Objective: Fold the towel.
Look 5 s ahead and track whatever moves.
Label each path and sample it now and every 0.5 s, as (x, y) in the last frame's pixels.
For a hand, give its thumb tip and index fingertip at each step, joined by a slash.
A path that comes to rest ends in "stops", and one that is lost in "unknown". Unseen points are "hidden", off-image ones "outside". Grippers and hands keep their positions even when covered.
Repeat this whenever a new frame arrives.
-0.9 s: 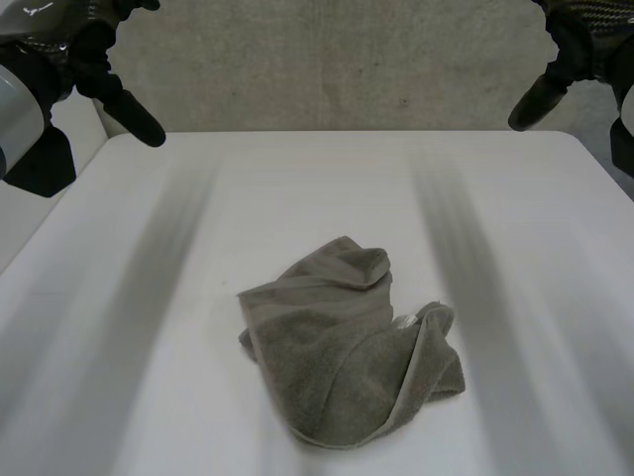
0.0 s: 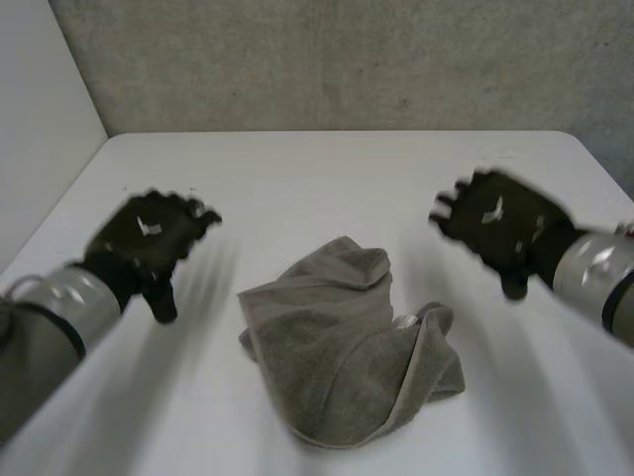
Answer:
gray towel: (347, 347) (347, 347) (347, 347) (347, 345) (342, 310) (329, 123) (329, 195) (361, 252) (345, 135) (317, 172) (328, 219)
left robot hand: (166, 317)/(218, 218) (194, 324)/(241, 240) (221, 331)/(264, 262) (239, 324)/(279, 269) (245, 258)/(276, 215) (179, 105)/(194, 68) (177, 214)/(195, 175) (130, 203)/(151, 168) outside (161, 208)/(172, 178) (139, 249)/(157, 212)
right robot hand: (514, 295)/(432, 216) (495, 311)/(429, 242) (475, 328)/(426, 267) (453, 326)/(420, 284) (443, 259)/(424, 228) (503, 113)/(488, 71) (489, 211)/(470, 176) (545, 208)/(513, 177) outside (459, 218)/(437, 188) (502, 258)/(475, 228)

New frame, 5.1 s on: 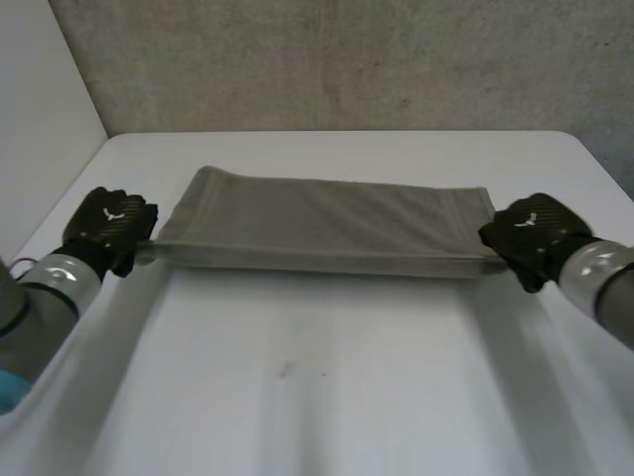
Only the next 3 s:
gray towel: (332, 226) (374, 285) (364, 258) (363, 265) (363, 265) (378, 267) (416, 273)
left robot hand: (134, 259)/(153, 220) (150, 276)/(172, 241) (194, 216)/(212, 188) (187, 232)/(217, 165) (175, 219)/(191, 129) (170, 219)/(181, 120) (170, 223)/(179, 123)
right robot hand: (513, 268)/(484, 238) (555, 265)/(524, 243) (508, 217)/(489, 193) (527, 256)/(495, 196) (536, 296)/(509, 228) (557, 292)/(535, 235) (608, 241)/(589, 199)

